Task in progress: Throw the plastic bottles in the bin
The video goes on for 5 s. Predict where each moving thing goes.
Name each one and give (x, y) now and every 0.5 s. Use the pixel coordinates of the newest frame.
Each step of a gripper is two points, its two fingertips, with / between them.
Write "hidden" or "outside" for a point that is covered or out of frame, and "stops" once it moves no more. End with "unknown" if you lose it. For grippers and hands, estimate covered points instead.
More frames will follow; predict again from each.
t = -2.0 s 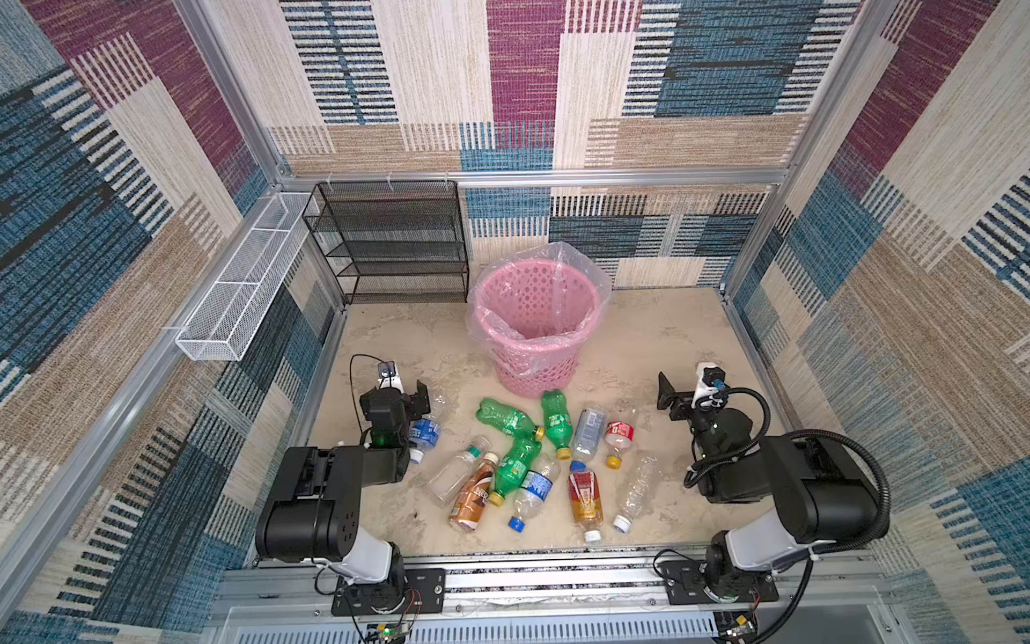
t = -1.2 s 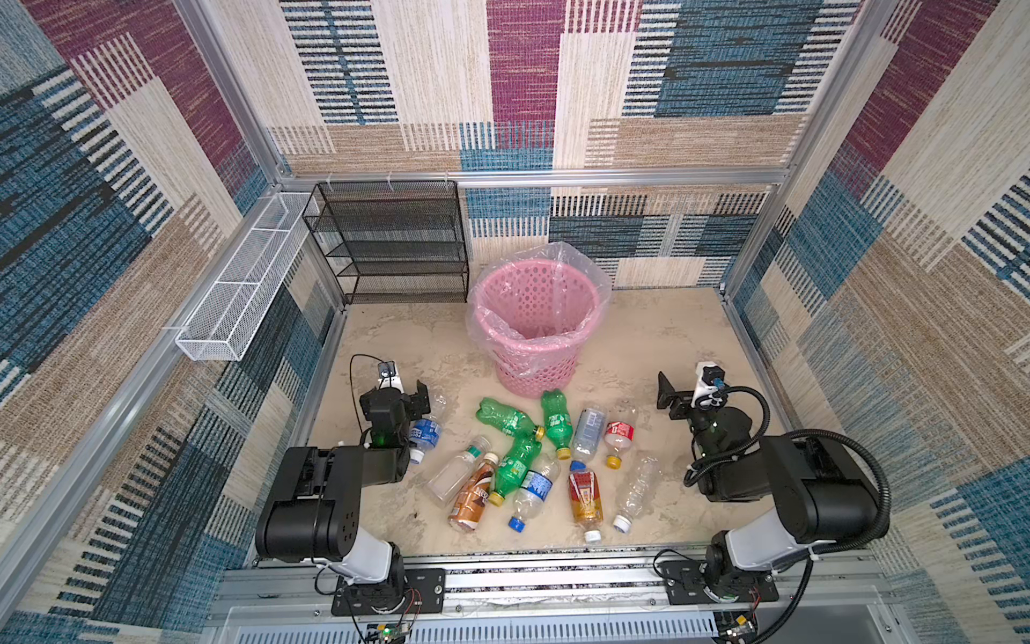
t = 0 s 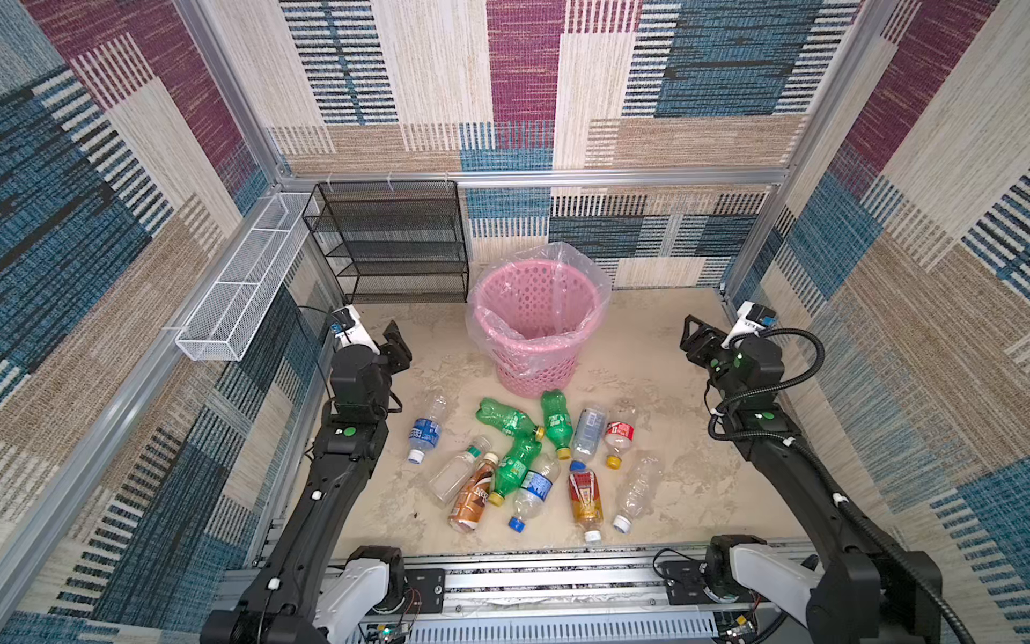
clear bottle with white cap: (637, 489) (637, 489) (637, 489) (638, 489) (637, 461) (626, 369) hidden hidden hidden hidden hidden
left gripper: (394, 320)/(386, 332) (426, 391)/(417, 386) (435, 414)/(423, 404) (435, 414)/(424, 404) (436, 412)/(425, 403) (435, 406)/(424, 396) (433, 402)/(422, 392) (439, 411)/(419, 407) (444, 419)/(413, 423) (446, 421)/(408, 424) (447, 425)/(404, 425)
right gripper: (687, 316)/(684, 338) (632, 419)/(642, 428) (629, 465)/(648, 472) (626, 478)/(652, 486) (626, 451)/(648, 462) (612, 338)/(630, 358) (601, 273)/(616, 310) (597, 344)/(611, 373) (594, 400)/(609, 423) (593, 413)/(608, 435) (591, 415)/(607, 438)

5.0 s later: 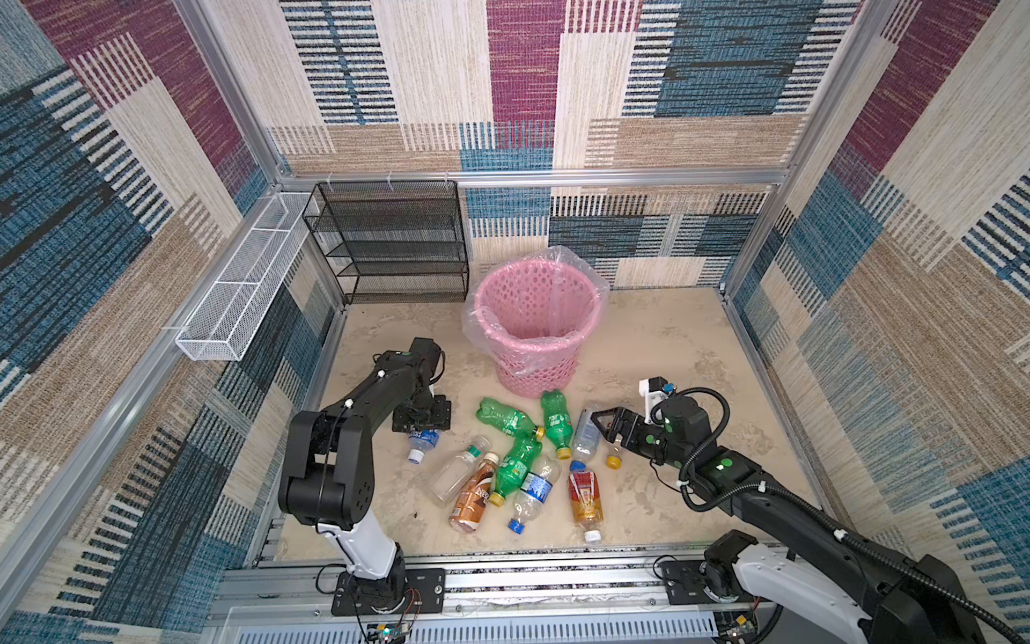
blue-label bottle with white cap: (427, 428) (428, 427) (430, 406) (476, 262) (533, 328) hidden hidden hidden hidden hidden hidden
left gripper: (447, 425)/(404, 425) (443, 425)/(410, 425) (443, 406)/(415, 406) (486, 265)/(470, 249) (463, 348)/(450, 333) (457, 390)/(444, 376) (452, 396)/(439, 382) (454, 398)/(439, 385) (456, 393)/(442, 382) stops
right gripper: (591, 415)/(607, 438) (589, 414)/(605, 436) (587, 411)/(605, 433) (594, 399)/(610, 426) (596, 411)/(612, 435) (606, 414)/(620, 438) (618, 417)/(629, 436) stops

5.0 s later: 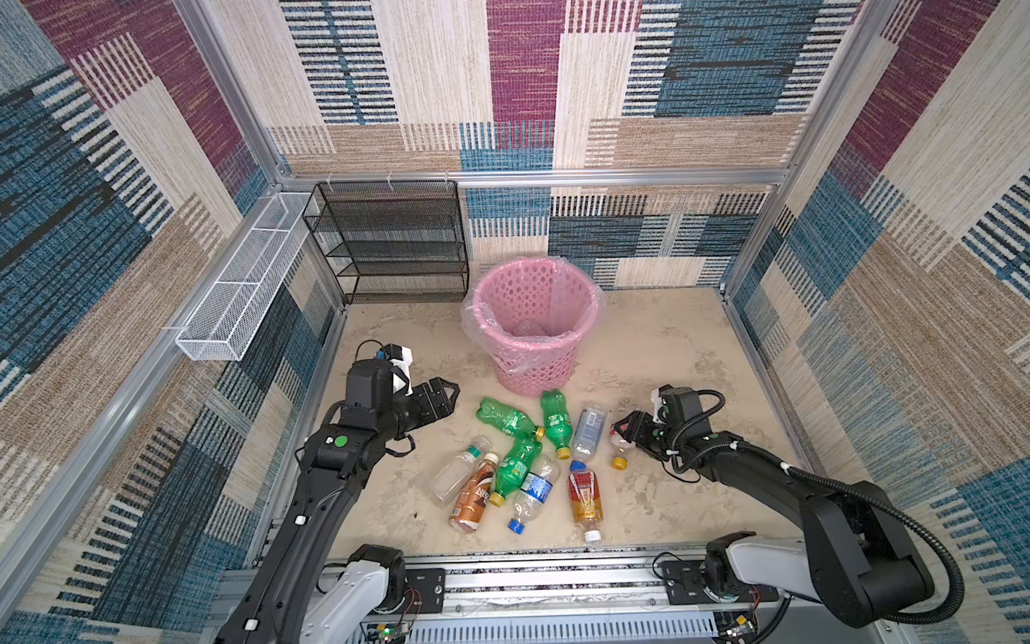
red-label bottle with yellow cap: (624, 435) (633, 399) (573, 258) (530, 327) stops
left gripper: (460, 390)/(444, 378) (460, 390)/(446, 380) (462, 367)/(446, 359) (459, 393)/(444, 383) (462, 407)/(446, 396) (464, 436)/(451, 419) (471, 452)/(445, 440) (473, 459)/(439, 452) (473, 470)/(438, 462) (473, 476)/(434, 469) (468, 477)/(428, 475)
right gripper: (615, 425)/(633, 440) (623, 393)/(637, 411) (607, 248)/(628, 282) (613, 390)/(631, 412) (612, 411)/(629, 431) (610, 412)/(628, 433) stops

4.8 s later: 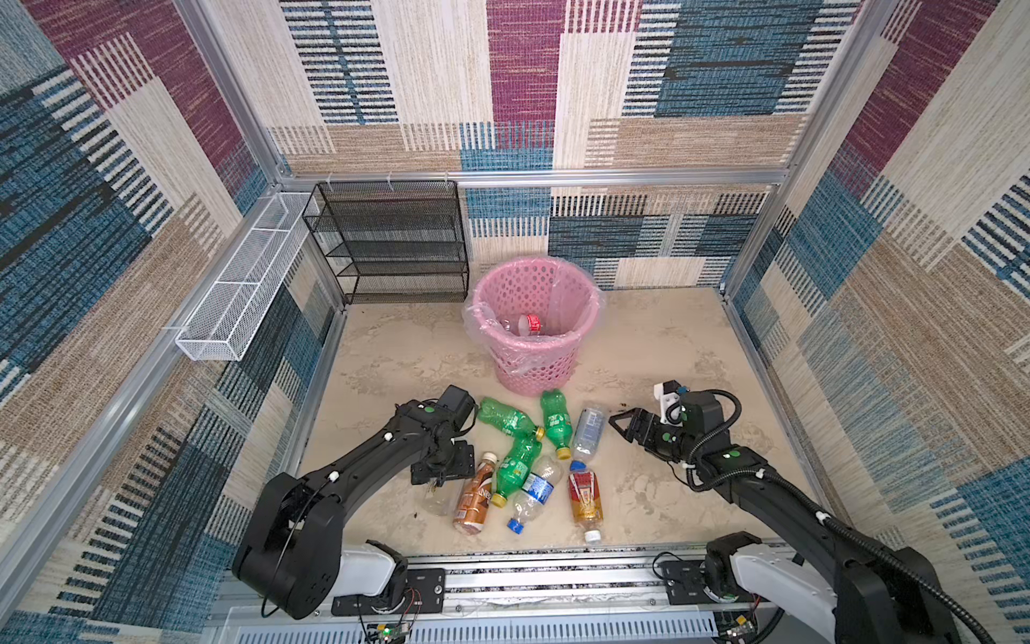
clear bottle with green neck ring: (449, 477) (445, 478) (440, 480) (438, 482) (438, 479) (456, 383) (507, 267) (542, 329) stops
left gripper: (470, 477)/(430, 473) (466, 478)/(425, 476) (461, 479)/(420, 480) (458, 482)/(418, 485) (456, 483)/(420, 486) (477, 393)/(447, 388) (500, 279)/(482, 259) (478, 356)/(465, 337) (473, 420)/(460, 402) (475, 430)/(460, 414) (475, 430)/(460, 414)
right gripper: (608, 419)/(628, 440) (608, 419)/(628, 440) (608, 420)/(628, 441) (608, 420)/(628, 441) (608, 420)/(628, 441) (608, 414)/(628, 435) (609, 407)/(628, 428) (610, 419)/(630, 440) (610, 435)/(631, 456) (595, 454)/(616, 473) (579, 465)/(600, 483)

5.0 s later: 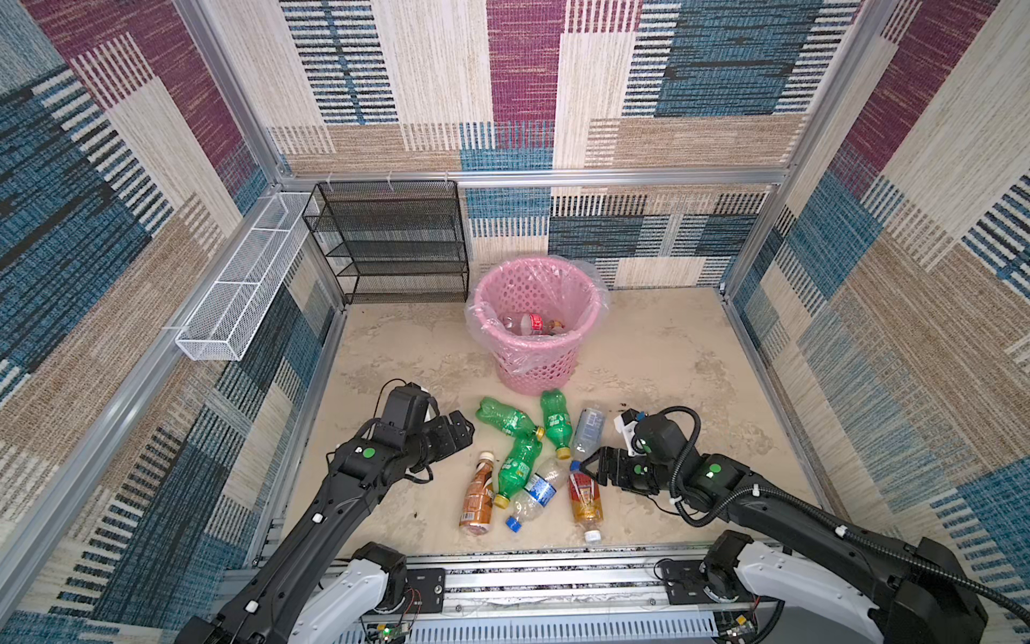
red and gold tea bottle: (586, 502) (586, 502) (586, 502) (587, 503) (589, 501) (593, 485) (553, 359) hidden hidden hidden hidden
left gripper: (475, 430)/(460, 414) (473, 431)/(459, 415) (473, 435)/(457, 418) (473, 436)/(457, 419) (473, 436)/(457, 419) (473, 435)/(457, 419) (471, 417)/(455, 402) (469, 421)/(454, 406) (474, 444)/(460, 426) (481, 465)/(467, 446) (485, 478)/(468, 457)
right gripper: (579, 465)/(600, 483) (576, 485)/(595, 499) (573, 490)/(597, 504) (573, 494)/(598, 507) (578, 492)/(601, 506) (583, 475)/(604, 492) (573, 348)/(593, 380) (577, 346)/(595, 379) (582, 397)/(599, 424) (583, 428)/(600, 451) (583, 429)/(600, 451)

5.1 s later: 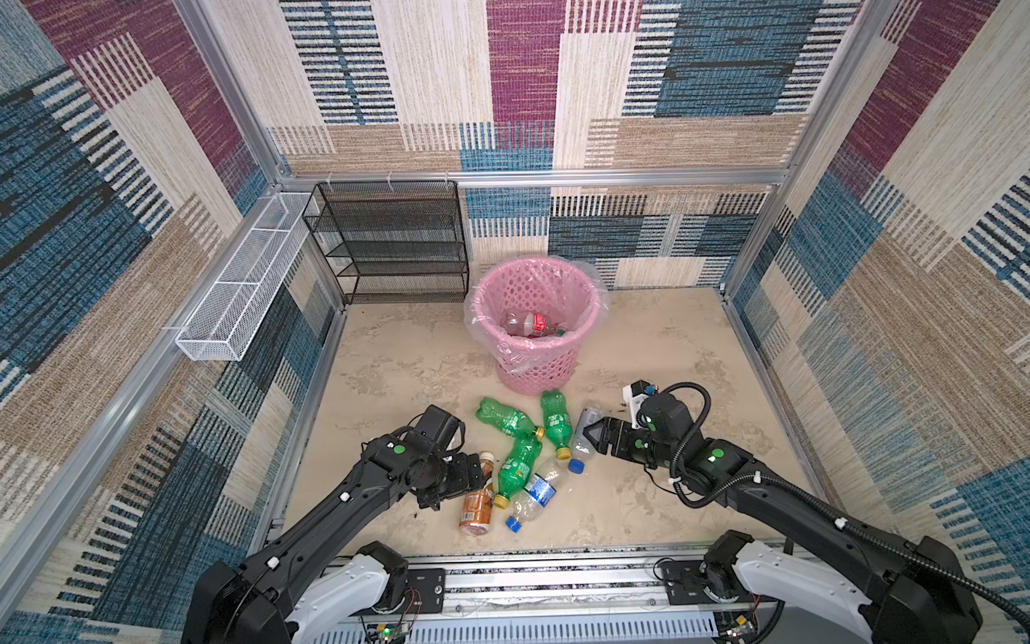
brown coffee bottle: (478, 496) (478, 496) (478, 496) (478, 496) (476, 494) (470, 483) (507, 338) (562, 301) (544, 311) stops
left gripper: (486, 481)/(468, 460) (491, 488)/(462, 480) (492, 495)/(459, 491) (491, 498)/(460, 495) (489, 497)/(460, 496) (484, 488)/(455, 486) (518, 357)/(502, 338) (496, 338)/(484, 319) (478, 425)/(467, 407) (486, 430)/(473, 414) (488, 433)/(474, 417)

